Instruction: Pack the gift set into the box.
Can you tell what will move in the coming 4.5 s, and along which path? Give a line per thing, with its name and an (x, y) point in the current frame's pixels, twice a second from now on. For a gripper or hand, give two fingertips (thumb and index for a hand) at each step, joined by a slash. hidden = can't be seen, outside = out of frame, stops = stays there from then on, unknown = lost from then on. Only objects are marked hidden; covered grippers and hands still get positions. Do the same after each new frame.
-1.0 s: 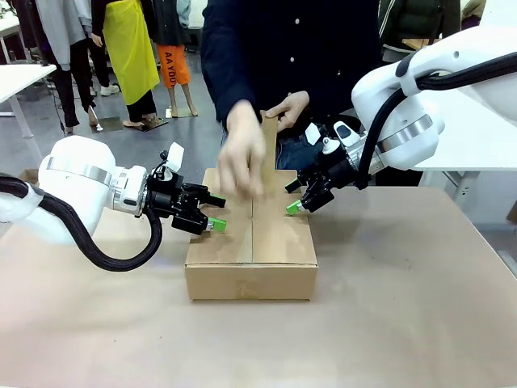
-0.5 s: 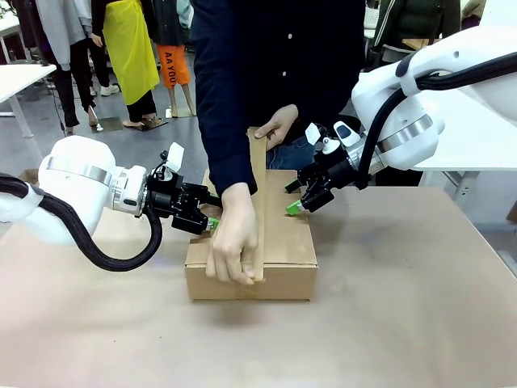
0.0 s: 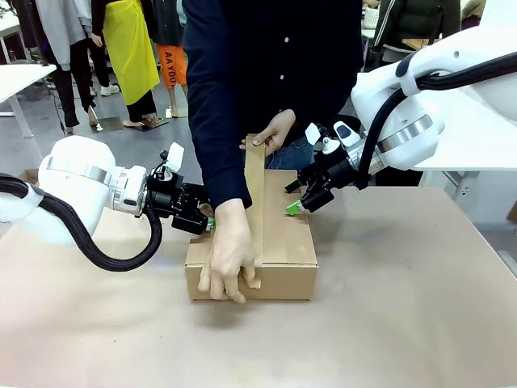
brown packing tape strip: (254, 210) (252, 216) (251, 220) (250, 224) (250, 226) stops
hand on the left: (252, 284)/(243, 301) (290, 267)/(263, 289) (287, 241)/(262, 282) (283, 207)/(262, 241) (280, 178)/(263, 203) (269, 160)/(258, 176) (242, 171)/(232, 182) outside outside outside
hand on the right: (254, 142)/(241, 146) (253, 145)/(242, 145) (252, 153)/(257, 160) (255, 157)/(260, 165) (261, 155)/(265, 165) (267, 151)/(272, 164) (277, 158)/(287, 168) (285, 168)/(294, 181) (292, 174)/(301, 189) (298, 178)/(305, 192)
robot's left gripper: (227, 228)/(227, 204) (227, 228)/(227, 204) (227, 228)/(227, 204) (227, 228)/(227, 204) (227, 228)/(227, 204) (227, 228)/(227, 204) (227, 227)/(227, 204) (214, 214)/(214, 188) (91, 165)/(93, 135) (70, 162)/(70, 135)
robot's right gripper: (287, 192)/(288, 210) (287, 192)/(288, 210) (287, 192)/(288, 210) (287, 192)/(288, 210) (287, 192)/(288, 210) (287, 192)/(288, 210) (287, 191)/(288, 210) (297, 175)/(297, 194) (384, 129)/(381, 154) (401, 132)/(396, 157)

